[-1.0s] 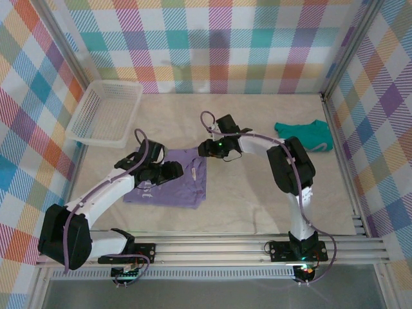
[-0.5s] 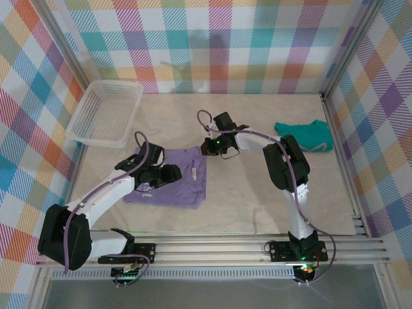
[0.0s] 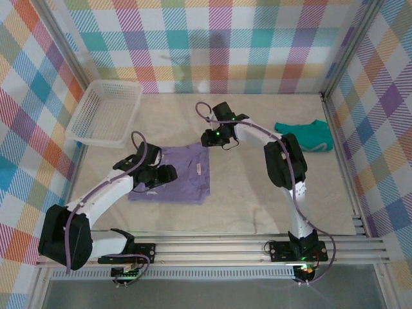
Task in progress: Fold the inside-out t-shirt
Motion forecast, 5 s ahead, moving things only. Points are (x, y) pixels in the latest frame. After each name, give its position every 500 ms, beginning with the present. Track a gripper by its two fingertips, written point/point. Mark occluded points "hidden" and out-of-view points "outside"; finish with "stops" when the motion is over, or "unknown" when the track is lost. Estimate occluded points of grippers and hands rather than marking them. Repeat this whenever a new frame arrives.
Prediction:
purple t-shirt: (171, 174) (171, 174) (183, 177) (196, 179) (201, 180) (200, 180) (198, 178) (202, 162) (210, 139) (213, 140) (213, 157)
robot's left gripper: (161, 180)/(173, 176) (142, 159)/(153, 150) (153, 181)/(165, 174) (178, 165)/(192, 160) (175, 143)/(191, 140) (187, 146)/(198, 145) (192, 148)/(193, 148) (187, 130)/(187, 130) (186, 96)/(186, 96) (193, 166)/(194, 166) (189, 153)/(190, 153)
robot's right gripper: (204, 143)/(210, 143) (189, 178)/(196, 176) (207, 172)/(213, 172) (226, 144)/(238, 143) (226, 158)/(241, 159) (222, 158)/(234, 159) (223, 158)/(225, 159) (229, 132)/(230, 132) (236, 93)/(236, 93) (236, 155)/(237, 155) (230, 148)/(231, 148)

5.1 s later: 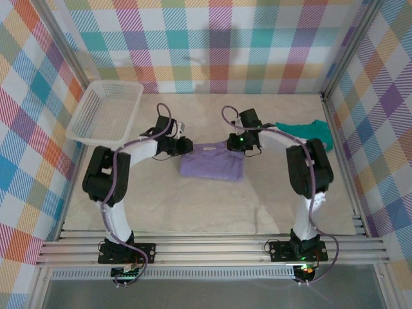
purple t-shirt: (212, 161) (213, 158) (213, 158) (213, 156) (252, 138) (281, 132) (305, 129) (310, 133) stops
robot's left gripper: (188, 149)/(192, 148) (174, 147)/(190, 143) (169, 151)/(185, 146) (165, 160)/(181, 155) (155, 160)/(173, 154) (155, 162)/(173, 157) (158, 162)/(175, 157) (149, 159)/(170, 154) (117, 157)/(140, 148) (124, 158)/(147, 154) (132, 153)/(153, 151)
robot's right gripper: (229, 146)/(231, 147) (234, 146)/(248, 146) (229, 159)/(242, 162) (232, 156)/(233, 157) (274, 126)/(274, 126) (297, 113)/(298, 112) (323, 118)/(330, 117) (301, 122)/(321, 121) (276, 151)/(299, 155) (272, 152)/(294, 152) (273, 149)/(294, 150)

